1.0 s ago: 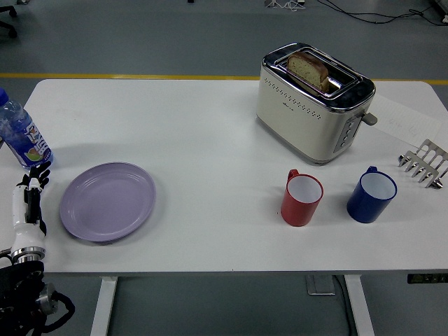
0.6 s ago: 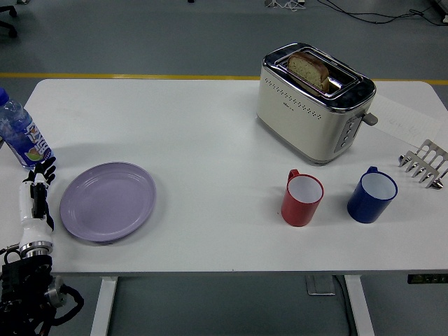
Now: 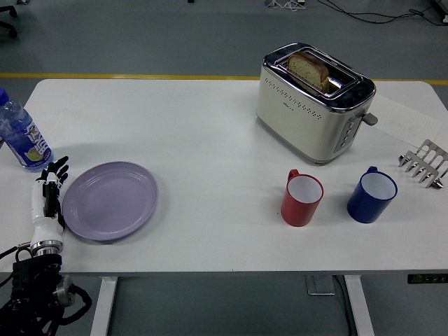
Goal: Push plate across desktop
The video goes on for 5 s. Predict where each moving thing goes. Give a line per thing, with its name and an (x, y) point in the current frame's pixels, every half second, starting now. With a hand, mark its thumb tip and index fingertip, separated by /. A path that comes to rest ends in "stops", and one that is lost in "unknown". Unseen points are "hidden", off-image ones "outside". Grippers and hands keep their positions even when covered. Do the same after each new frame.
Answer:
purple plate: (110, 201) (120, 197) (133, 193) (149, 191) (164, 191) (179, 193) (202, 200) (221, 208) (229, 211) stops
black and white robot hand: (52, 165)/(67, 158) (66, 163)/(81, 158) (83, 160)/(97, 153) (101, 158)/(116, 152) (119, 158)/(134, 152) (137, 160)/(151, 155) (161, 162)/(174, 156) (183, 165)/(197, 159) (194, 163)/(206, 158) (171, 150)/(183, 144) (92, 125)/(108, 116)

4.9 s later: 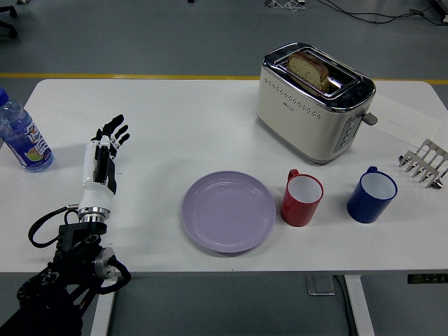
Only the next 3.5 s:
black and white robot hand: (107, 126)/(121, 116) (30, 123)/(53, 114) (26, 146)/(50, 136) (24, 150)/(48, 139) (23, 151)/(46, 141) (22, 151)/(46, 141) (19, 151)/(43, 141) (16, 149)/(40, 139)

